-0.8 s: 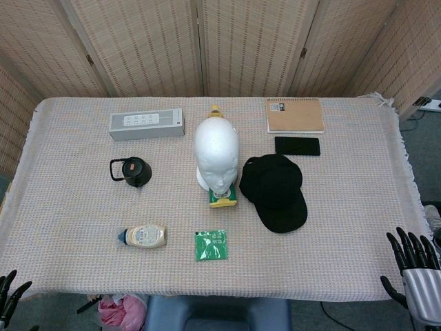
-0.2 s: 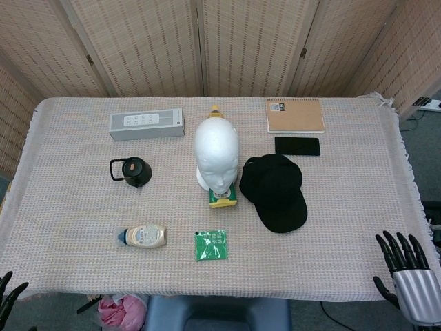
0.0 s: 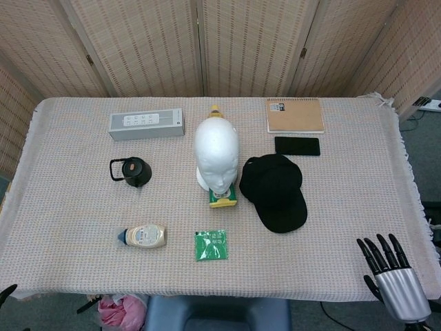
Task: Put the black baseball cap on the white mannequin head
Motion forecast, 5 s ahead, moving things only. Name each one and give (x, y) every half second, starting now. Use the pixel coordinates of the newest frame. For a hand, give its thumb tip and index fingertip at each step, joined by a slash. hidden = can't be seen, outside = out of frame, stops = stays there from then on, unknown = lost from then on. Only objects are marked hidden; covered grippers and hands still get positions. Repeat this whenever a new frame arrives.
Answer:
black baseball cap: (274, 191) (274, 191) (274, 191) (274, 191) (274, 191) (274, 191) (273, 189) (276, 183) (288, 165) (293, 140) (251, 130)
right robot hand: (365, 276)/(358, 239) (336, 262)/(321, 232) (309, 247)/(295, 224) (292, 235)/(281, 221) (284, 229)/(273, 219) (280, 224)/(270, 215) (281, 219)/(274, 215) (290, 211)/(285, 205) (314, 194)/(308, 187) (320, 181)/(315, 172) (274, 178)/(267, 170)

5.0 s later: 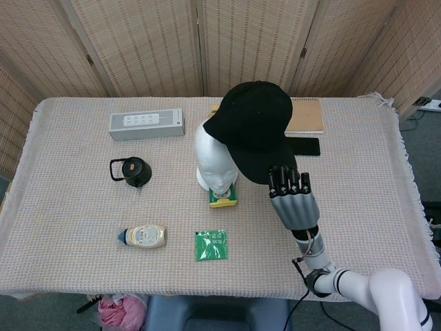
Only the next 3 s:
black baseball cap: (254, 129) (214, 137) (221, 140) (218, 148) (220, 155) stops
right robot hand: (277, 178)/(271, 169) (225, 186)/(217, 178) (224, 186)/(217, 178) (220, 191)/(213, 183) (220, 197)/(211, 180) (263, 210)/(252, 185) (340, 245)/(338, 209)

